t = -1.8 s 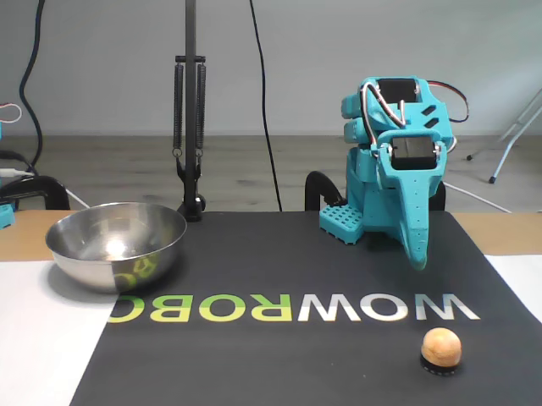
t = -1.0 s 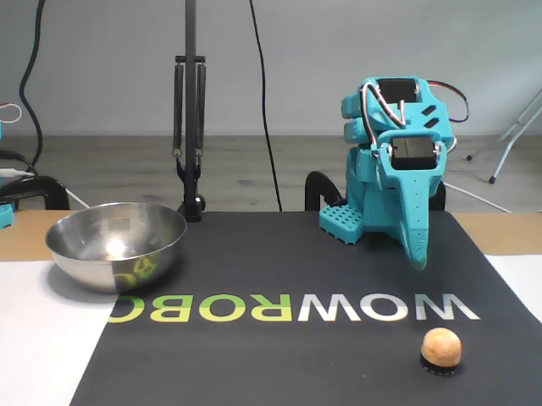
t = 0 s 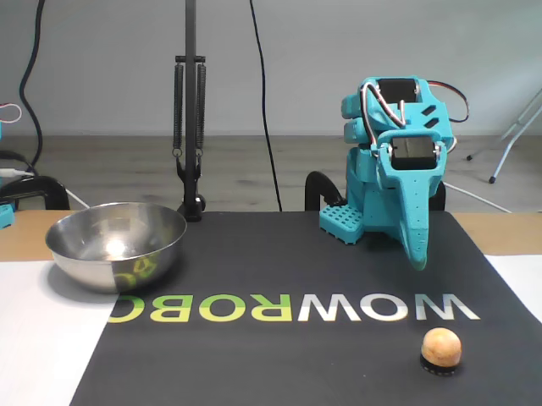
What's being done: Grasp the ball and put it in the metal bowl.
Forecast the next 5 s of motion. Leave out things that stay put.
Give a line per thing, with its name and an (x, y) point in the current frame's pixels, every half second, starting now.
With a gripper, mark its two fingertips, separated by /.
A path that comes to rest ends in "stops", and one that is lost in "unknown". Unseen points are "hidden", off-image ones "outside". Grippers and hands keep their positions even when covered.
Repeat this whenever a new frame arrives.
gripper: (418, 263)/(418, 262) (418, 263)/(418, 262) (418, 263)/(418, 262) (418, 263)/(418, 262) (418, 263)/(418, 262) (418, 261)/(418, 260) (424, 233)/(424, 233) (435, 229)/(435, 229) (459, 250)/(459, 250) (478, 277)/(479, 277) (482, 281)/(484, 281)

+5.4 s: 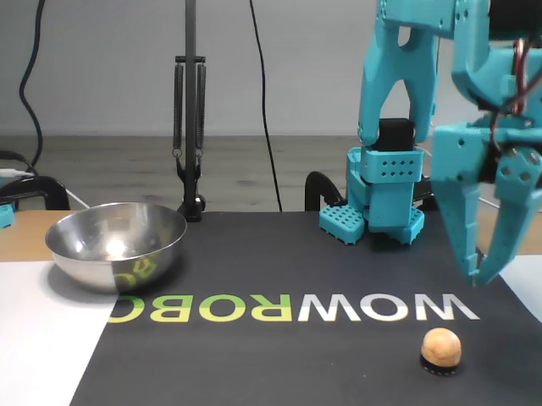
gripper: (477, 283)/(479, 283) (467, 291)/(469, 291) (460, 293)/(478, 297) (447, 295)/(474, 302) (438, 295)/(466, 303) (435, 298)/(492, 314) (428, 297)/(491, 315) (417, 297)/(480, 315) (408, 299)/(468, 319) (407, 303)/(468, 323) (408, 303)/(480, 326)

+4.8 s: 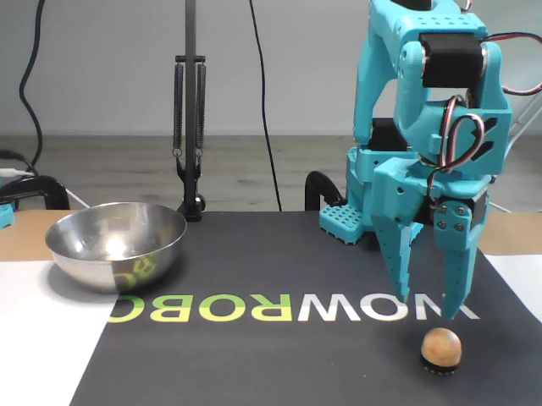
gripper: (408, 302)/(480, 326) (408, 303)/(480, 326) (404, 318)/(475, 344) (404, 318)/(475, 344) (400, 305)/(470, 330) (410, 305)/(482, 329) (411, 314)/(492, 340) (417, 318)/(500, 344) (419, 327)/(502, 355) (420, 335)/(503, 363) (420, 336)/(504, 364)

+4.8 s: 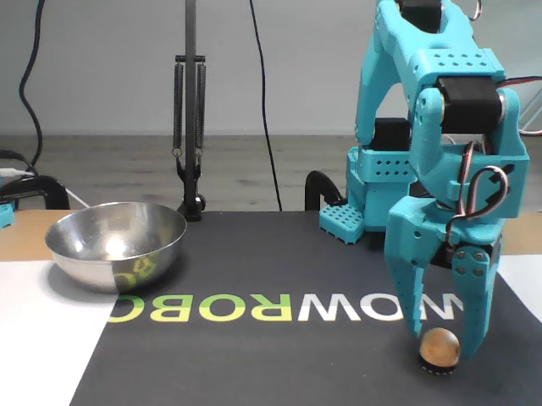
wooden ball with black base: (440, 351) (440, 351) (439, 351) (438, 350) (431, 349) (425, 337) (420, 305) (401, 275) (366, 260) (320, 244) (269, 223)
gripper: (420, 337)/(504, 364) (420, 336)/(504, 364) (419, 339)/(501, 368) (418, 342)/(500, 371) (418, 344)/(478, 366) (410, 336)/(470, 357) (412, 300)/(471, 320) (396, 274)/(442, 296) (366, 259)/(386, 275) (324, 250)/(323, 263) (270, 225)/(245, 229)

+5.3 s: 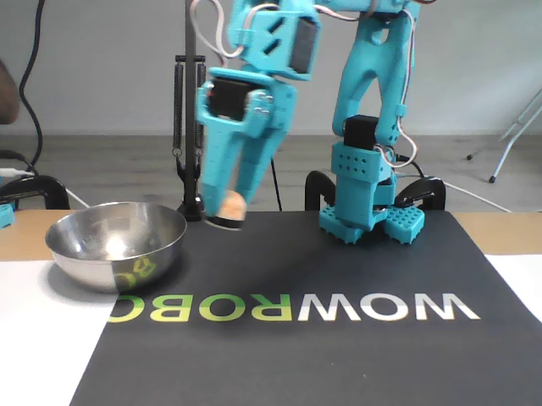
wooden ball with black base: (227, 211) (192, 195) (174, 182) (157, 193) (130, 205) (120, 211) (119, 212) (129, 228) (142, 248) (146, 253) (146, 253)
gripper: (233, 213)/(197, 214) (197, 197)/(154, 194) (182, 186)/(136, 180) (170, 198)/(123, 196) (139, 208)/(91, 206) (129, 215)/(80, 214) (129, 215)/(80, 213) (128, 213)/(72, 211) (128, 213)/(71, 211) (128, 213)/(71, 211) (128, 212)/(125, 212)

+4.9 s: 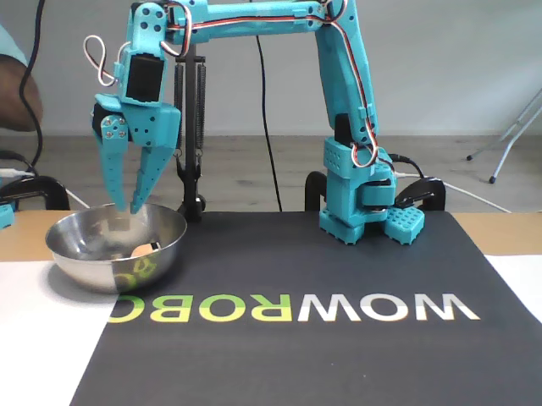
gripper: (128, 213)/(114, 213) (138, 215)/(138, 215) (192, 198)/(192, 198) (272, 203)/(272, 203) (381, 228)/(381, 228) (435, 269)/(435, 269) (445, 279)/(445, 279) (443, 257)/(443, 257) (440, 238)/(440, 238) (419, 263)/(419, 263) (418, 264)/(418, 264)

